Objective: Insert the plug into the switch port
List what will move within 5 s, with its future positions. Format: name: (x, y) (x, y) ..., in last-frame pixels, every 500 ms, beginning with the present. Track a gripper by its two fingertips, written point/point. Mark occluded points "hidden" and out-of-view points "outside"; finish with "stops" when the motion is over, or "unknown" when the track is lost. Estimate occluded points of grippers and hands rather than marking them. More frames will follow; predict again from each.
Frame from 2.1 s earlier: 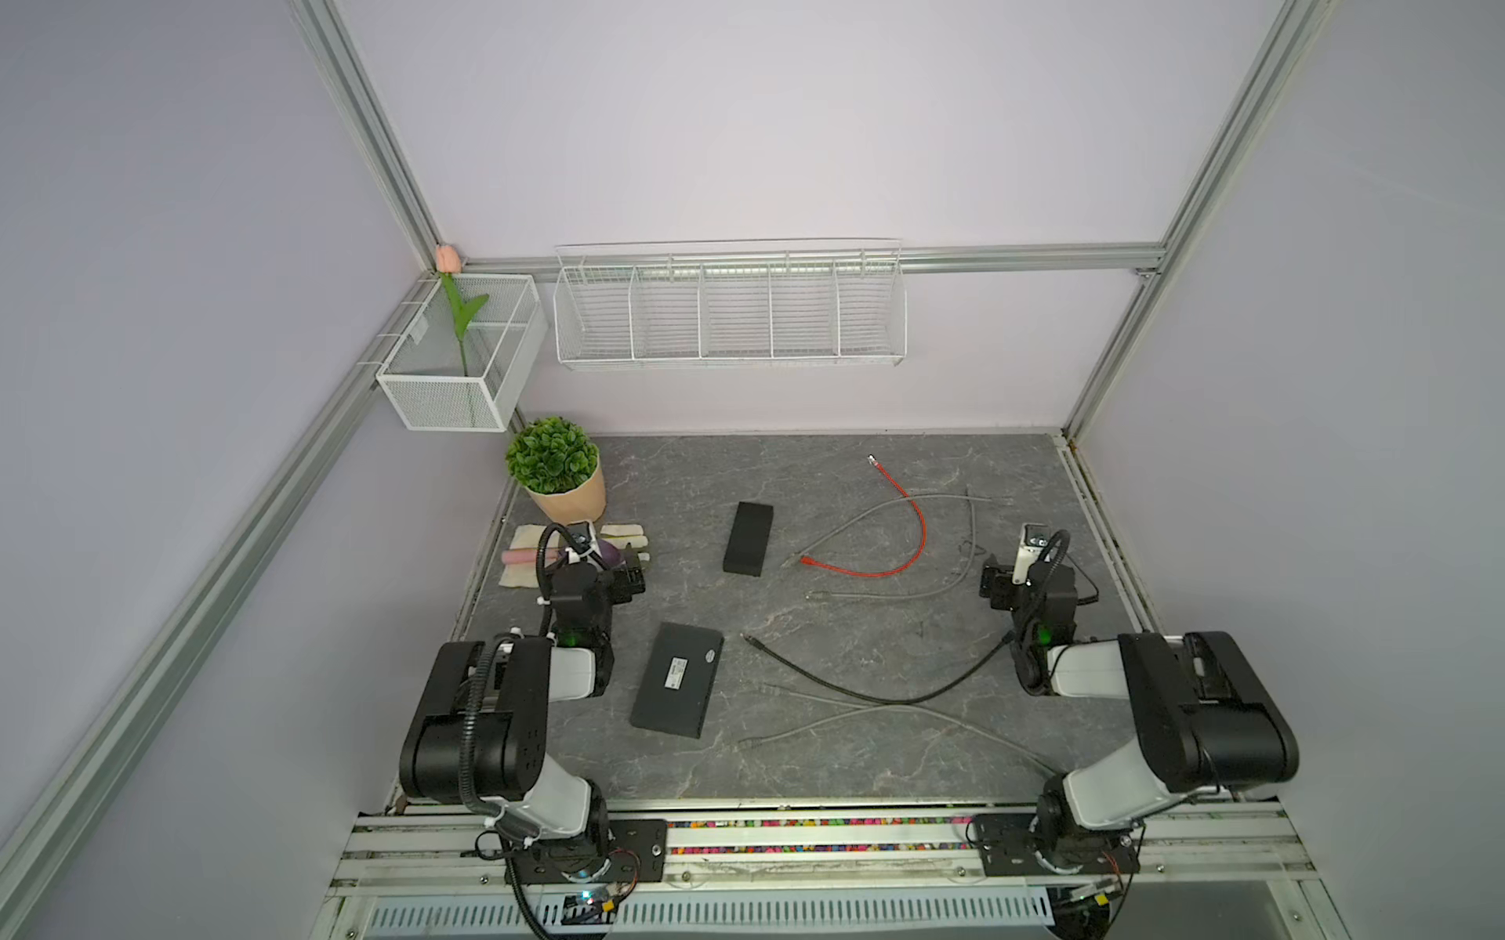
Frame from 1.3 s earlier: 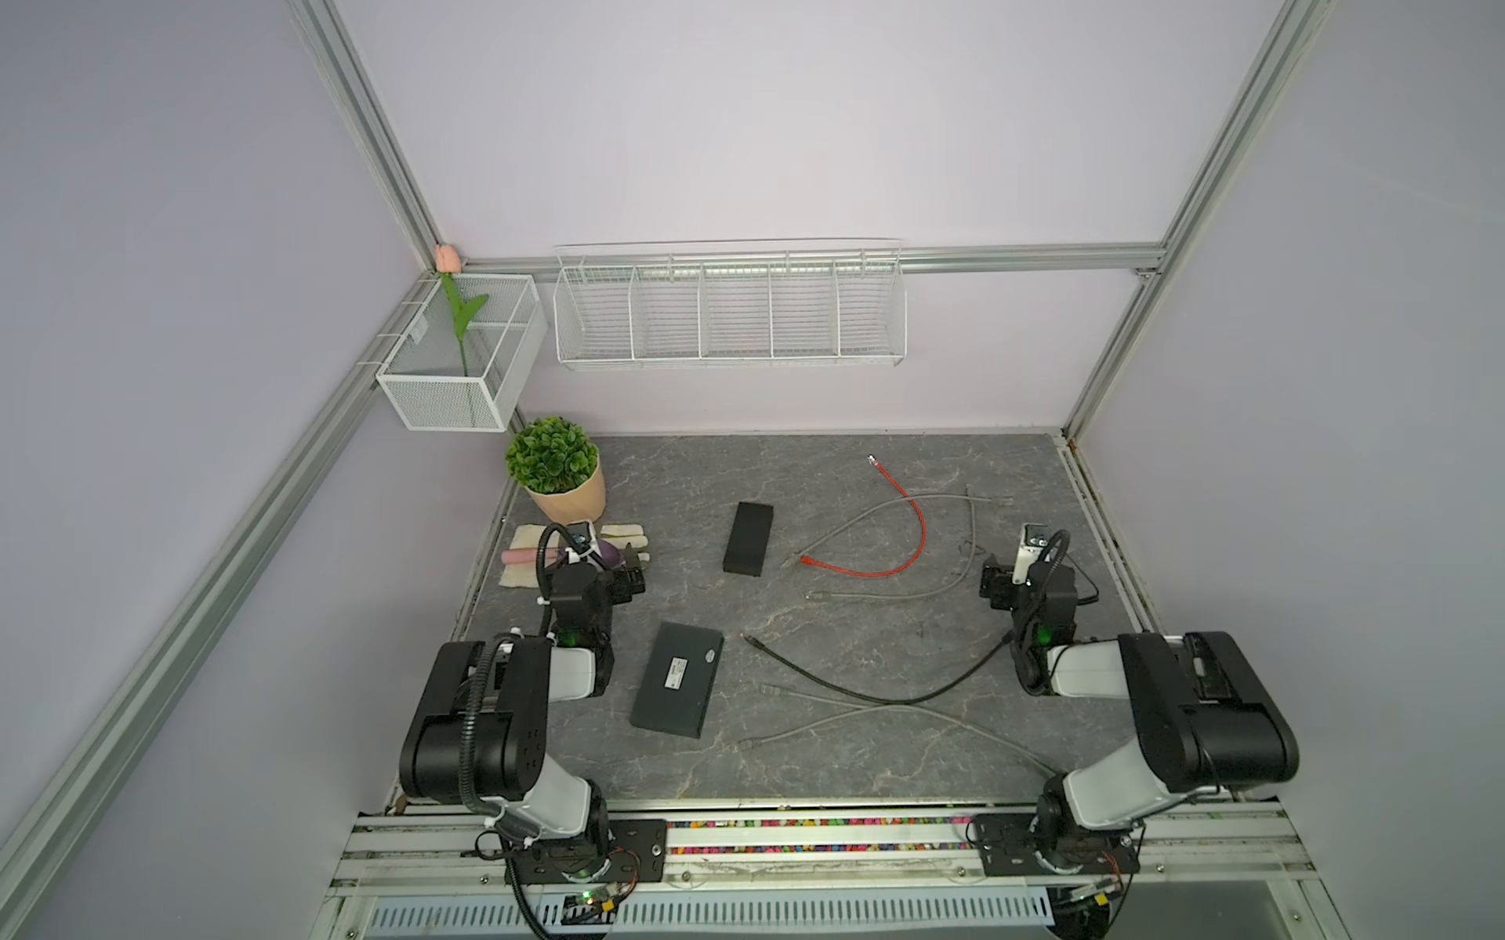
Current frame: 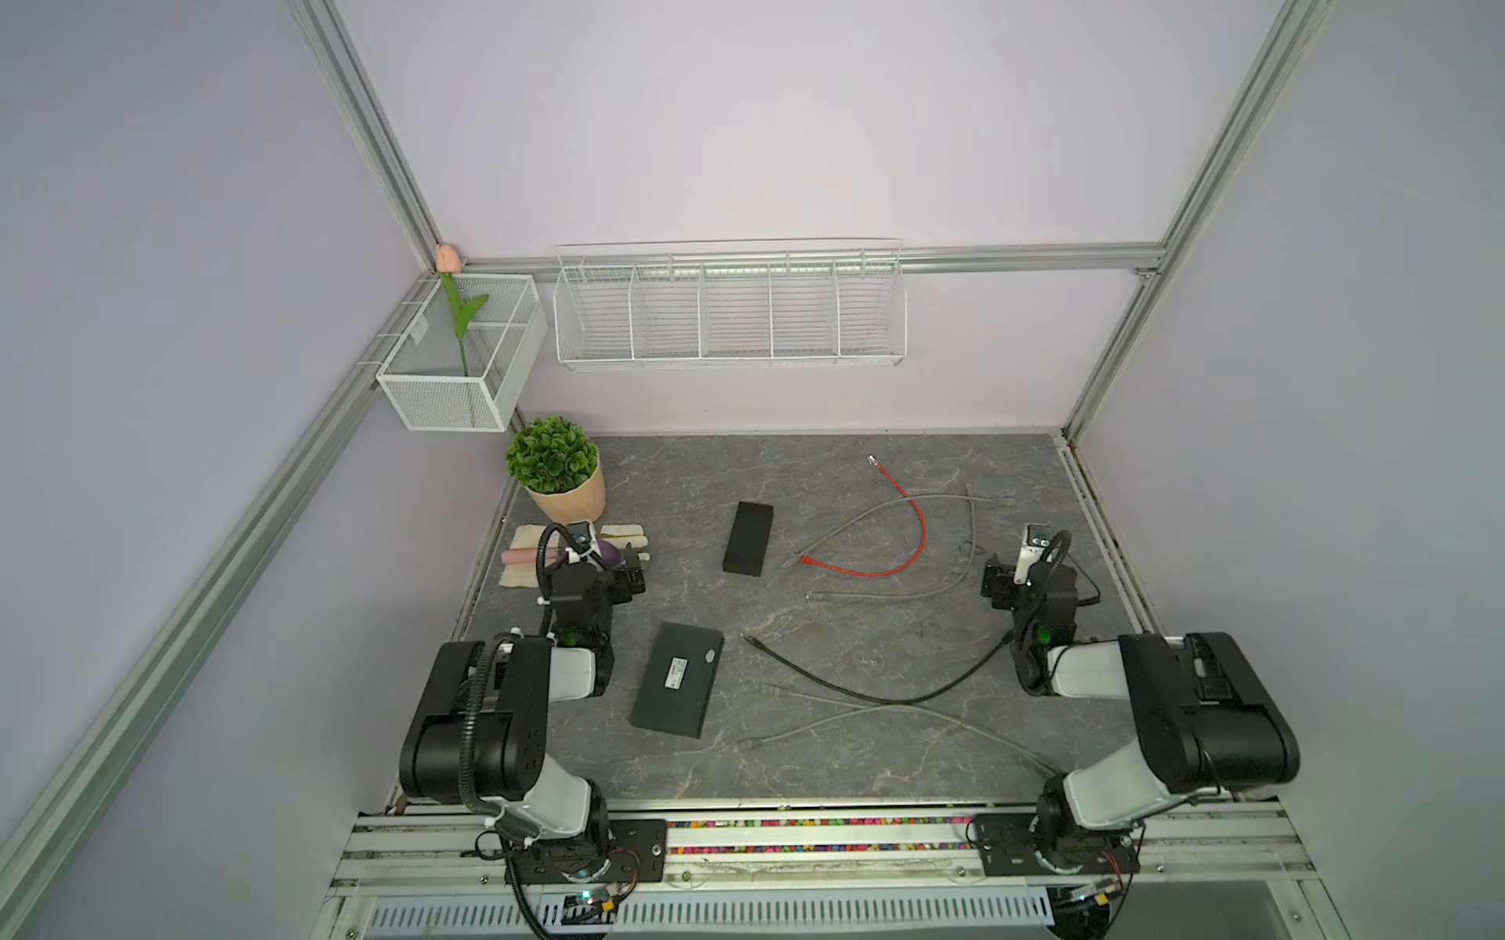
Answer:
black network cable: (884, 698) (884, 698) (884, 698) (884, 698) (885, 695) (886, 679) (888, 663) (888, 650) stops
left gripper: (625, 555)/(640, 559) (647, 484)/(658, 493) (658, 519)/(669, 536) (670, 555)/(680, 579) (684, 582)/(693, 612) (708, 578)/(715, 605) (731, 574)/(737, 598) (753, 571)/(758, 591) (770, 571)/(773, 586) stops
right gripper: (983, 571)/(997, 562) (1030, 468)/(1042, 458) (931, 531)/(942, 523) (832, 595)/(842, 587) (755, 644)/(764, 637) (769, 633)/(777, 626) (782, 622)/(789, 615) (793, 613)/(800, 606) stops

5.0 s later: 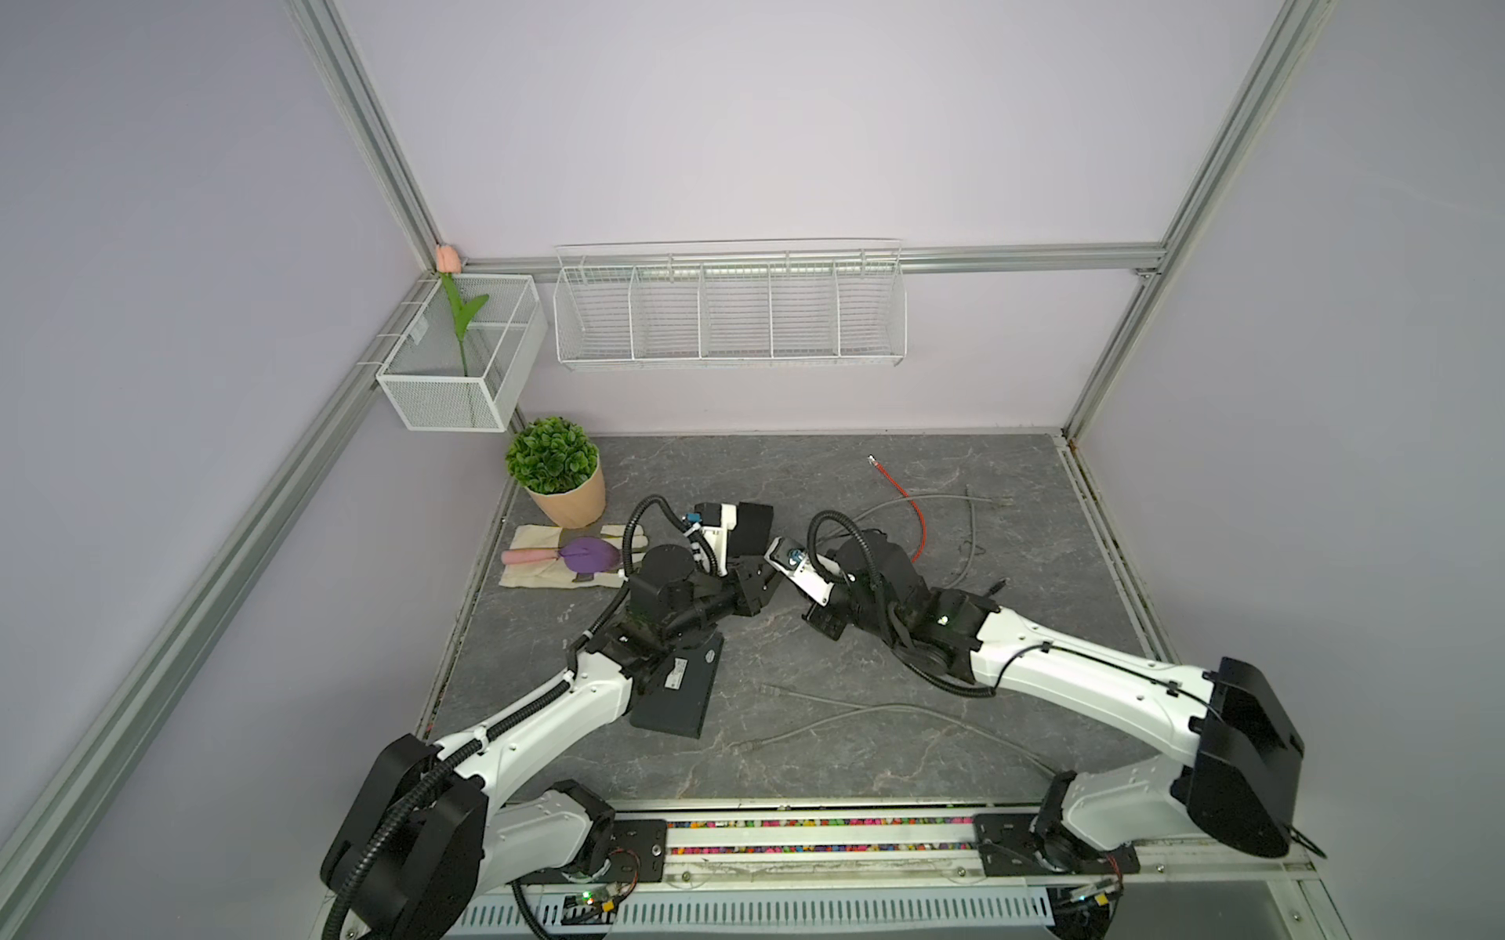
left gripper: (781, 571)/(781, 578) (781, 571)/(781, 578) (797, 552)/(797, 559) (818, 548)/(818, 557) (825, 548)/(825, 557) (830, 550)/(830, 559) (830, 547)/(829, 561) (806, 532)/(811, 549) (705, 495)/(734, 516) (681, 568)/(687, 596) (674, 610)/(678, 639)
right gripper: (799, 611)/(807, 604) (799, 611)/(807, 602) (880, 576)/(863, 552) (849, 583)/(849, 548) (849, 597)/(842, 545) (847, 590)/(839, 555) (841, 585)/(836, 561) (835, 580)/(830, 567) (817, 587)/(814, 578) (782, 628)/(784, 619) (767, 650)/(769, 640)

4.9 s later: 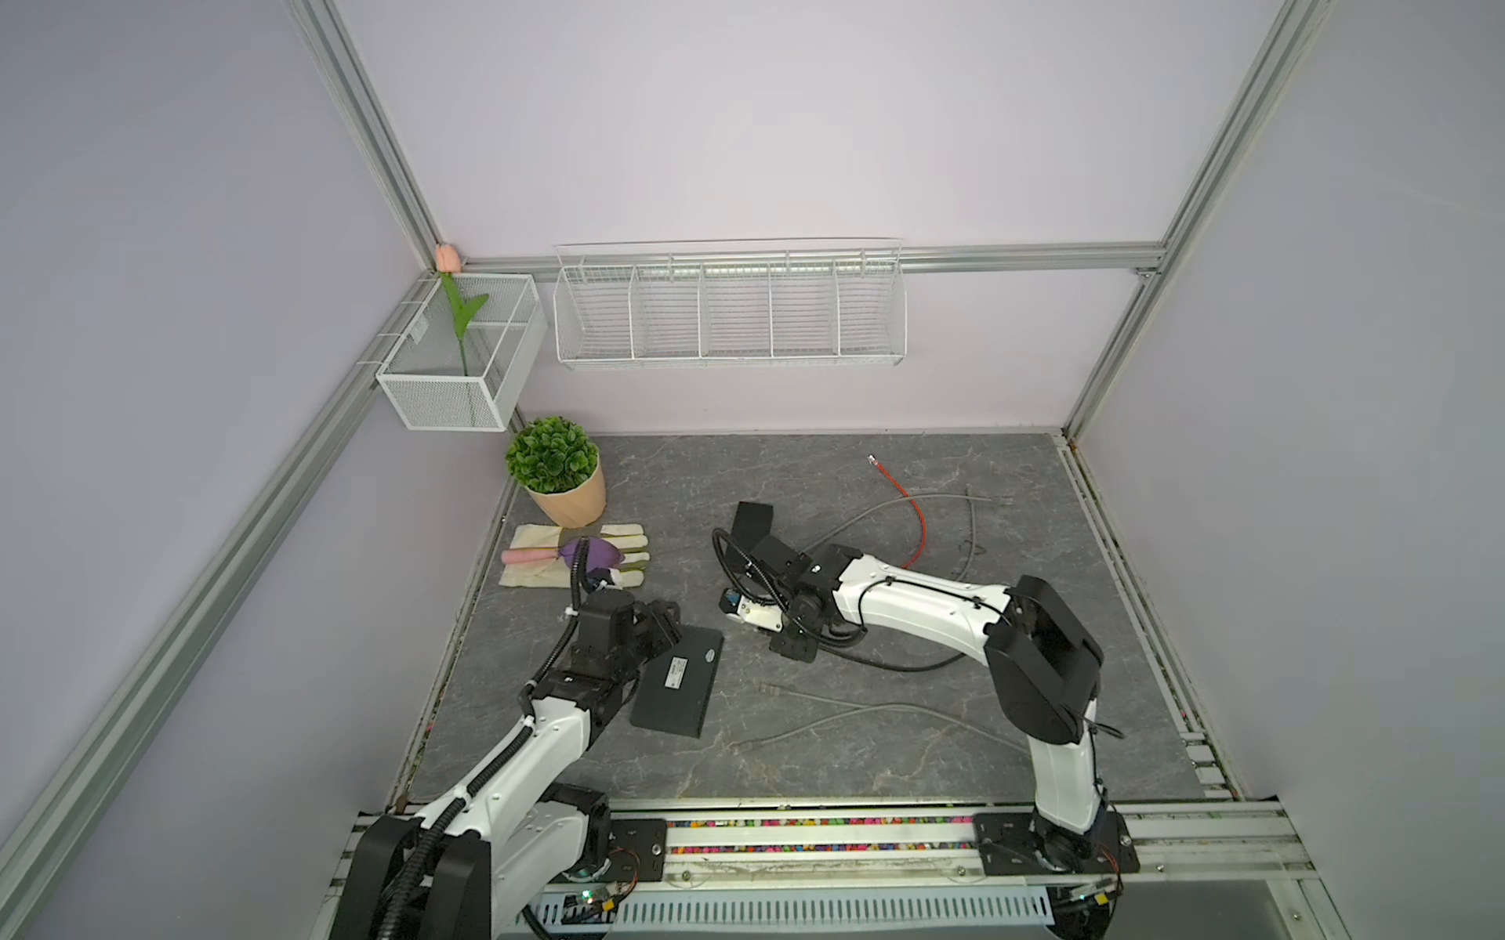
black network switch with white label: (677, 679) (677, 679) (679, 679) (697, 669) (720, 656) (731, 649) stops
left gripper: (675, 604)/(677, 632) (673, 635)/(681, 665) (671, 649)/(678, 678) (686, 631)/(690, 658) (705, 606)/(706, 632) (715, 592)/(715, 618) stops

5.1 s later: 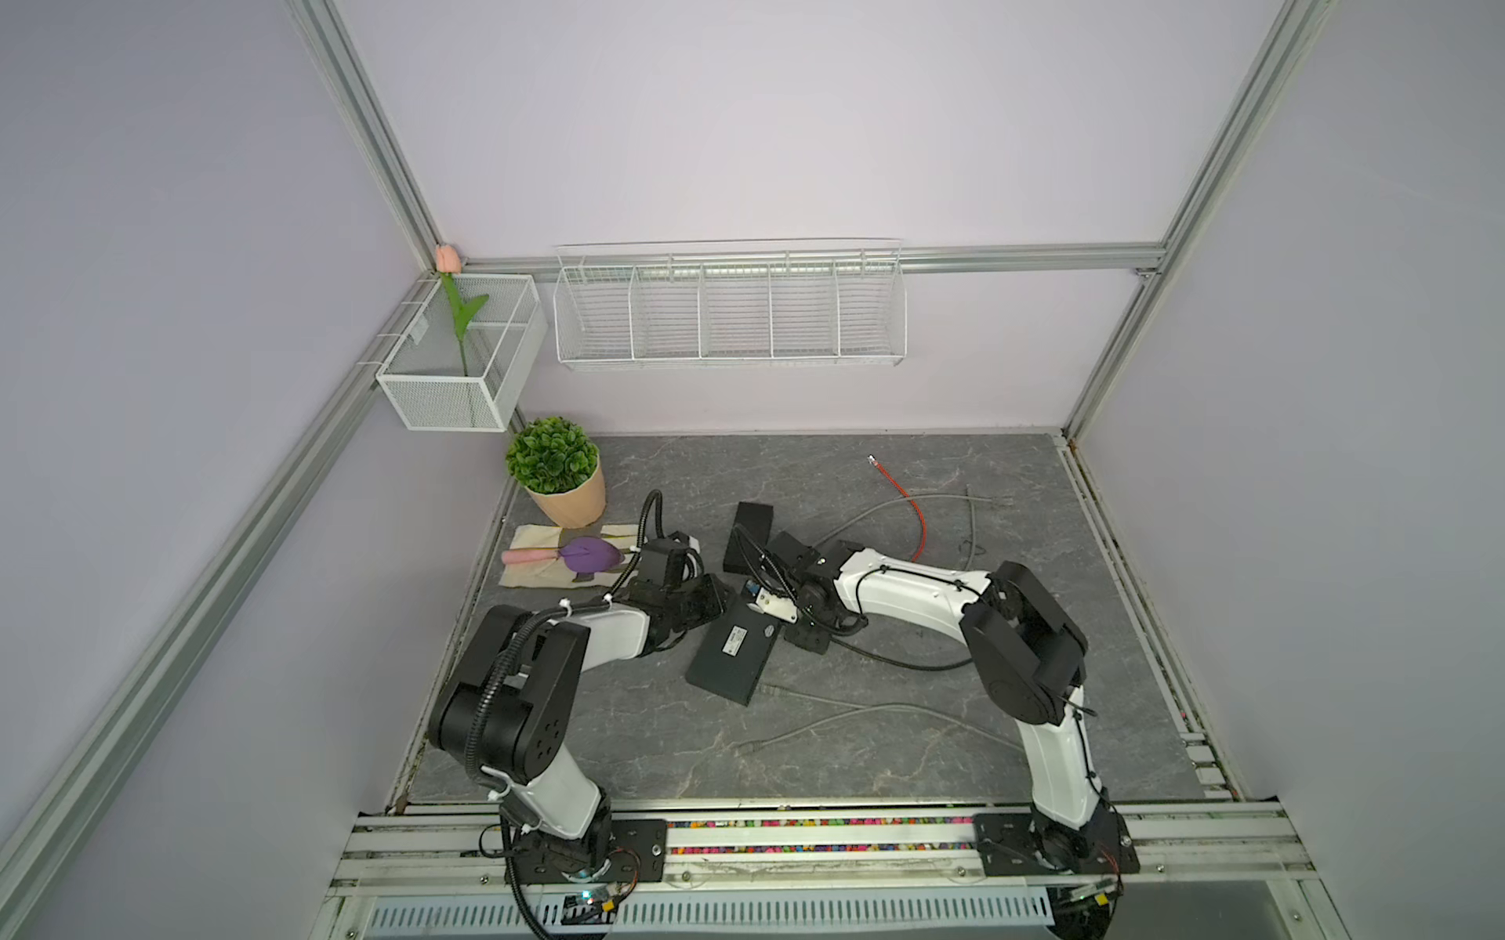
left gripper: (727, 590)/(722, 613) (727, 590)/(722, 613) (727, 590)/(722, 613) (729, 590)/(722, 613) (729, 590)/(722, 613) (729, 590)/(722, 614) (731, 592)/(722, 615) (714, 578)/(708, 602) (693, 574)/(696, 601) (684, 607)/(692, 640) (682, 628)/(690, 664)
right gripper: (783, 637)/(785, 627) (783, 637)/(785, 627) (783, 637)/(785, 627) (782, 636)/(785, 627) (780, 634)/(782, 624) (779, 632)/(781, 623) (780, 632)/(782, 623) (773, 623)/(777, 615) (770, 634)/(778, 626) (779, 680)/(788, 669) (782, 690)/(790, 679)

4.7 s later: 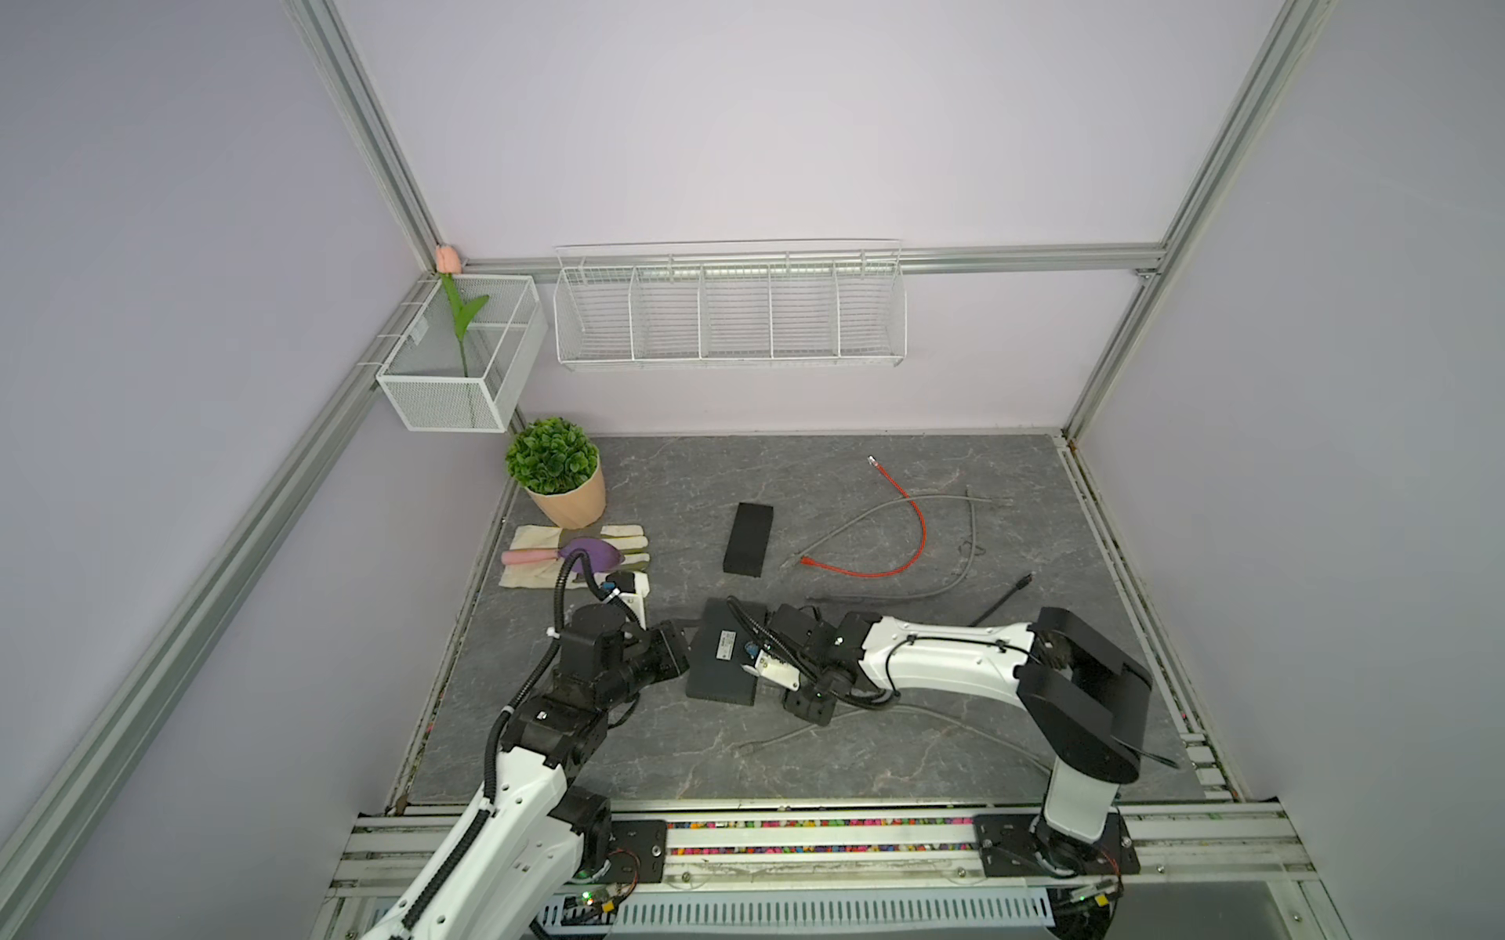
grey network cable: (912, 710) (923, 695) (948, 658) (938, 649) (929, 647) (919, 646) (918, 648) (915, 651) (904, 663) stops
left gripper: (680, 630)/(689, 665) (683, 626)/(691, 663) (715, 590)/(708, 620) (745, 562)/(741, 585) (756, 557)/(751, 576) (767, 552)/(762, 566) (768, 554)/(763, 565) (768, 554)/(763, 564) (763, 552)/(758, 562) (756, 552)/(752, 562) (750, 550)/(747, 565)
right gripper: (783, 705)/(793, 693) (781, 677)/(787, 667) (804, 566)/(809, 559) (811, 571)/(816, 564) (812, 580)/(817, 573) (814, 590)/(818, 583) (812, 589)/(817, 581) (812, 589)/(817, 580) (813, 595)/(817, 581) (798, 596)/(802, 583) (790, 593)/(794, 584)

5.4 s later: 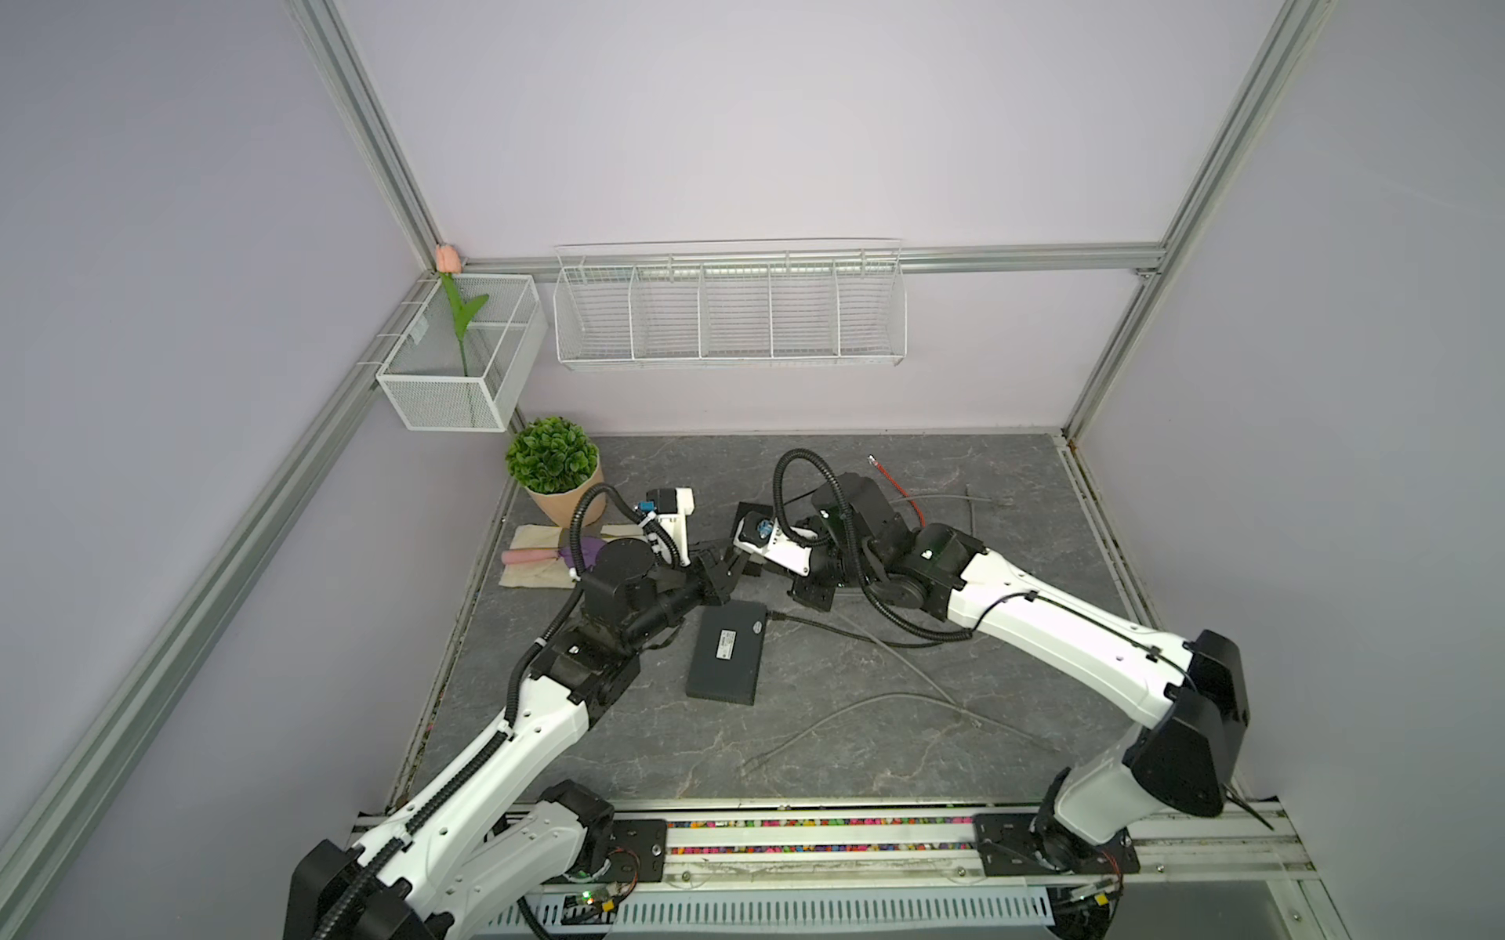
grey network cable: (896, 660) (912, 665) (912, 686) (905, 684) stops
left gripper: (741, 543)/(743, 566) (684, 540)/(689, 569) (694, 592)/(694, 618) (698, 604)/(696, 631) (701, 608)/(698, 637) (705, 607)/(700, 638) (707, 605)/(702, 635) stops
right gripper: (788, 595)/(793, 587) (804, 613)/(809, 606) (799, 644)/(804, 637) (786, 648)/(791, 641) stops

